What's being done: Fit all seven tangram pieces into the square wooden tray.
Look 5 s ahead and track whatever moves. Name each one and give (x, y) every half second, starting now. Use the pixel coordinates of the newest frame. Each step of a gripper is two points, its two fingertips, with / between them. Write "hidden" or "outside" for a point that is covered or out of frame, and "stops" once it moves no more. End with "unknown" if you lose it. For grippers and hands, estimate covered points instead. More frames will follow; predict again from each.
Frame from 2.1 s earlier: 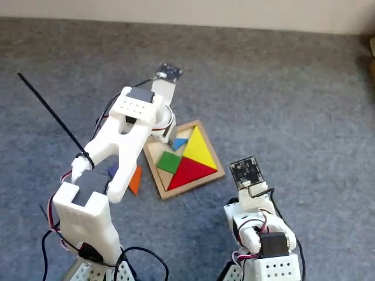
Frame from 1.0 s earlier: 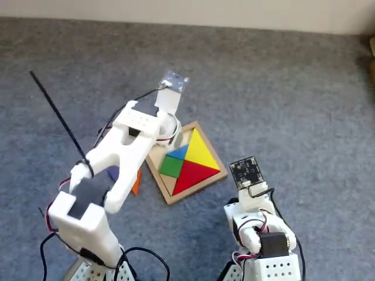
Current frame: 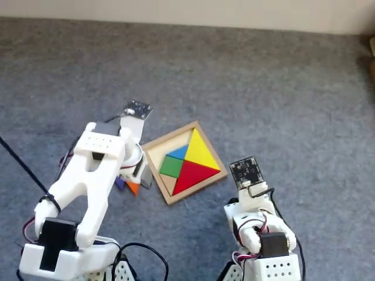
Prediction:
orange parallelogram: (134, 176) (134, 176) (134, 176) (134, 176) (128, 178) (124, 177) (121, 172) (142, 158) (167, 146) (173, 143) (174, 143)
left gripper: (124, 177)/(149, 188) (126, 177)/(149, 186) (128, 175)/(150, 184) (129, 173)/(152, 182) (122, 173)/(145, 182) (118, 173)/(137, 181) (116, 168)/(132, 176) (137, 153)/(151, 163) (161, 141)/(175, 153) (168, 138)/(181, 150) (168, 138)/(181, 151)

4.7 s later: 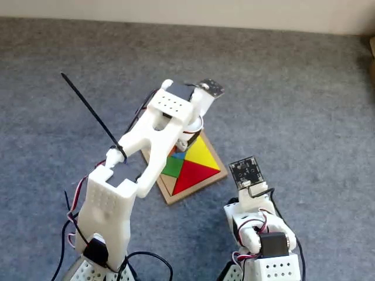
left gripper: (168, 138)/(181, 150) (169, 139)/(182, 152) (165, 132)/(179, 146) (165, 133)/(182, 150) (166, 138)/(189, 160) (146, 127)/(167, 147) (122, 132)/(146, 148) (104, 156)/(130, 168) (101, 168)/(126, 178) (103, 168)/(126, 178) (106, 169)/(127, 177)

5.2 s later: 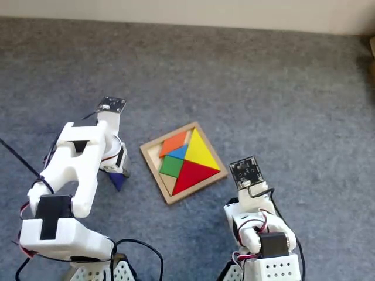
orange parallelogram: (173, 144) (173, 144) (173, 144) (173, 144) (173, 144) (173, 144) (175, 143) (180, 140) stops
purple triangle: (117, 173) (129, 166) (140, 159) (150, 155) (158, 155) (159, 153) (160, 152) (164, 150) (162, 154) (158, 153) (158, 153)
left gripper: (107, 169)/(127, 177) (119, 163)/(138, 170) (131, 157)/(150, 163) (141, 153)/(159, 159) (148, 151)/(167, 156) (139, 149)/(158, 153) (137, 148)/(155, 151) (141, 145)/(159, 149) (145, 148)/(163, 152) (144, 149)/(163, 153) (130, 154)/(148, 158)

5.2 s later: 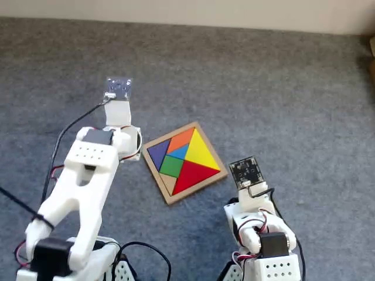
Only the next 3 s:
left gripper: (121, 156)/(138, 158) (116, 150)/(129, 151) (111, 145)/(120, 145) (108, 144)/(116, 141) (109, 157)/(116, 155) (110, 182)/(116, 182) (110, 194)/(116, 194)

